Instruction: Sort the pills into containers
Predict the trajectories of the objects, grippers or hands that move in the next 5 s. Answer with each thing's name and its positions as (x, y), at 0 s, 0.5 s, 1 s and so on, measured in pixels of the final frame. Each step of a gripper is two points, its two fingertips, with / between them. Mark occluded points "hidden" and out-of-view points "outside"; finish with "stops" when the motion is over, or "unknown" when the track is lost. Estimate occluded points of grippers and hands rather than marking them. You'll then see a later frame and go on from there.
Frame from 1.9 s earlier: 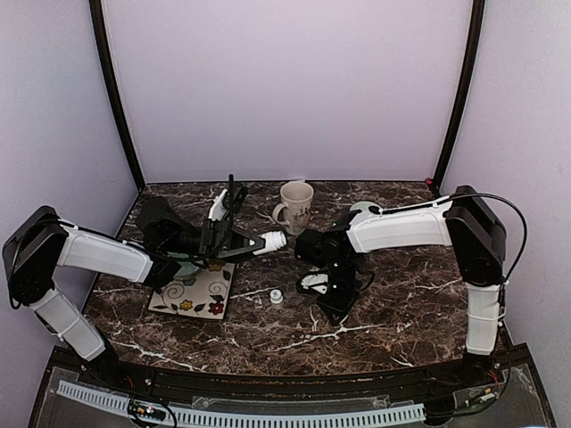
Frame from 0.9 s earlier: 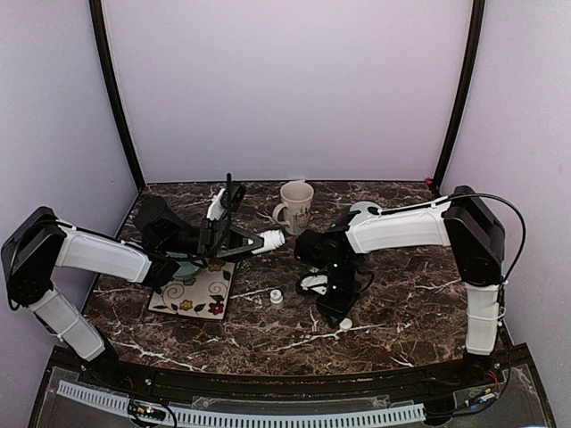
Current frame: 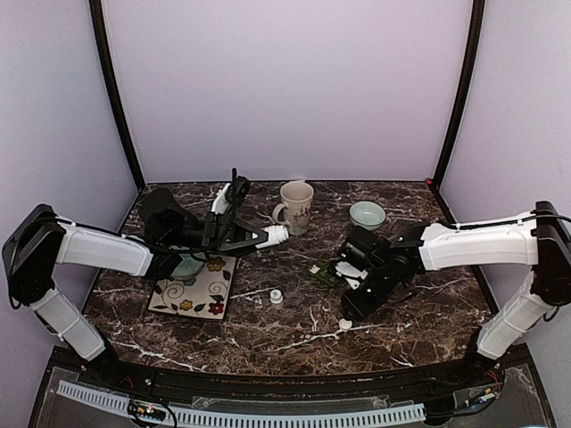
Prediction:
robot's right gripper: (346, 316)/(357, 308) (349, 331)/(361, 324) (343, 308)/(357, 301) (323, 236)/(336, 232) (308, 220)/(317, 220) (294, 225)/(301, 226) (292, 224)/(298, 225) (287, 226)/(291, 227) (288, 226)/(288, 226) (290, 227)/(291, 227) (292, 229)/(293, 229)

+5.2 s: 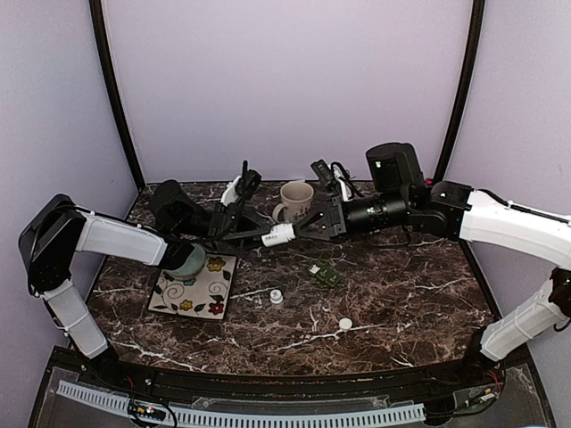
white pill bottle: (278, 235) (300, 245) (341, 268) (361, 286) (361, 289) (361, 293) stops
robot's left gripper: (279, 235)/(268, 228) (268, 228)/(265, 222) (261, 240)/(266, 236) (272, 247)/(280, 248) (273, 257)/(284, 261) (275, 261)/(287, 266) (285, 261)/(297, 268) (307, 282)/(320, 295) (322, 305)/(334, 320) (332, 307)/(343, 319) (332, 311)/(341, 320)
robot's right gripper: (294, 231)/(294, 231) (312, 237)/(313, 237) (354, 263)/(355, 262) (370, 279)/(370, 279) (369, 287)/(370, 287) (364, 288)/(373, 283) (365, 271)/(376, 265) (375, 264)/(386, 261) (388, 247)/(410, 249) (404, 239)/(415, 240) (409, 237)/(419, 239)

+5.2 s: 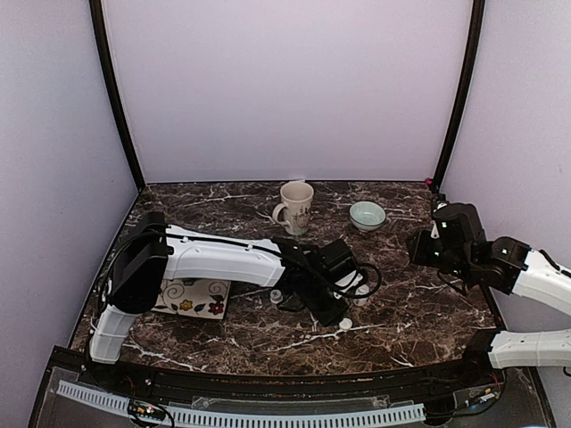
white bottle cap: (345, 324) (345, 324) (345, 324) (344, 325) (343, 324) (340, 323) (339, 258) (336, 243) (332, 232) (333, 227) (333, 225)
robot's left gripper: (332, 312)/(340, 321) (335, 313)/(342, 321) (338, 314)/(345, 322) (337, 318)/(344, 325) (342, 324)/(343, 325) (339, 323)/(339, 324) (334, 257)/(335, 257) (341, 250)/(342, 251) (330, 230)/(330, 230) (332, 221)/(333, 221) (334, 226)/(334, 226)
robot's right gripper: (409, 238)/(419, 241) (408, 241)/(418, 243) (410, 239)/(420, 242) (411, 240)/(420, 243) (411, 242)/(420, 244) (407, 245)/(413, 246) (375, 245)/(387, 245) (349, 241)/(358, 243) (347, 230)/(351, 235) (343, 222)/(344, 229) (339, 220)/(339, 228)

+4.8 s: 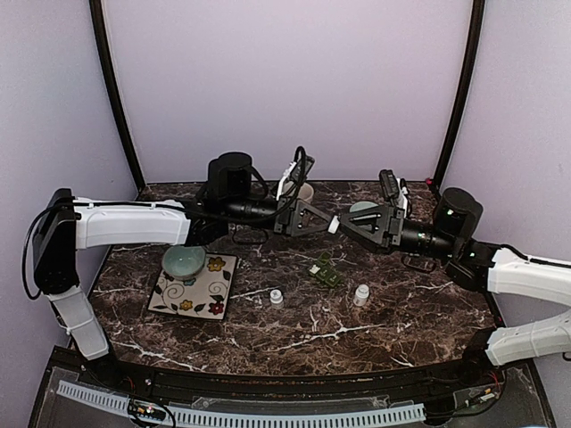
white bottle cap: (334, 225) (333, 226) (332, 225) (330, 219) (328, 219) (314, 254) (281, 283) (271, 277) stops
robot's left gripper: (333, 224)/(334, 224) (333, 226)/(334, 226) (332, 223)/(332, 223) (328, 218)/(329, 218) (329, 219)/(329, 219) (329, 219)/(329, 219) (314, 241)/(316, 241) (281, 259)/(290, 263) (264, 268)/(279, 277) (263, 262)/(274, 268) (258, 263)/(267, 267)
robot's right gripper: (341, 219)/(341, 227) (336, 220)/(336, 228) (333, 222)/(333, 229) (332, 220)/(332, 223) (332, 219)/(332, 224) (337, 217)/(336, 222) (339, 228)/(342, 232) (343, 239)/(353, 241) (340, 241)/(352, 242) stops

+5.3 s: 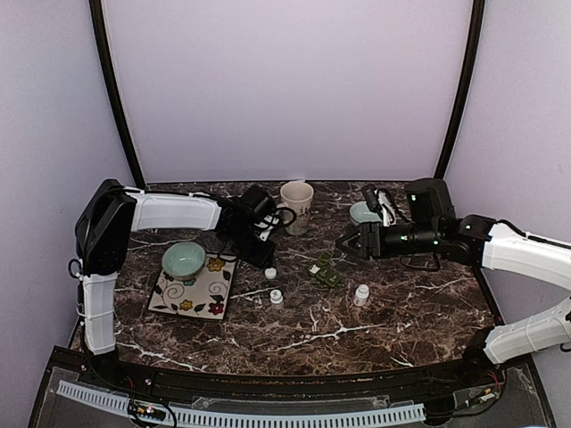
white bottle cap: (270, 273) (271, 273) (273, 274) (274, 275) (276, 270) (285, 249) (299, 229) (308, 218) (310, 215) stops
robot's left gripper: (261, 261)/(270, 266) (261, 268)/(269, 271) (266, 271)/(272, 273) (270, 273)/(272, 274) (271, 273)/(272, 273) (280, 247)/(280, 247) (297, 229)/(297, 229) (307, 219)/(307, 219) (308, 214)/(308, 213) (311, 222)/(311, 222) (313, 218)/(313, 217)
robot's right gripper: (336, 244)/(349, 245) (335, 244)/(348, 245) (335, 243)/(347, 243) (336, 245)/(349, 245) (338, 243)/(352, 243) (333, 232)/(346, 233) (321, 232)/(331, 238) (320, 228)/(325, 237) (315, 227)/(318, 237) (309, 213)/(314, 220) (309, 223)/(317, 224)

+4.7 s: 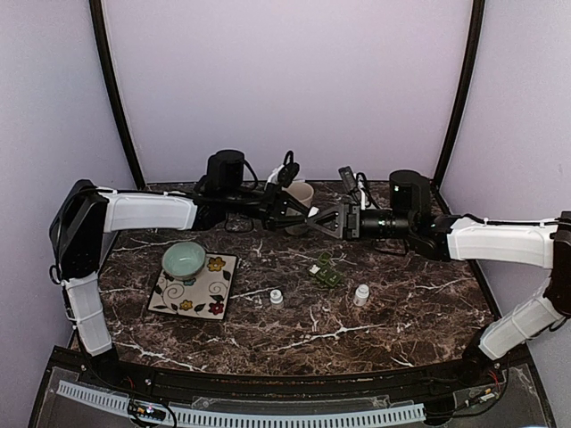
white bottle cap: (312, 214) (313, 216) (314, 217) (315, 219) (316, 221) (316, 225) stops
robot's left gripper: (312, 218)/(313, 217) (313, 221)/(313, 221) (314, 221)/(314, 221) (315, 223)/(315, 223) (315, 226)/(315, 225) (316, 228)/(316, 227) (316, 229)/(316, 228) (317, 228)/(317, 227) (317, 227)/(317, 226) (316, 229)/(317, 224) (314, 232)/(315, 225)

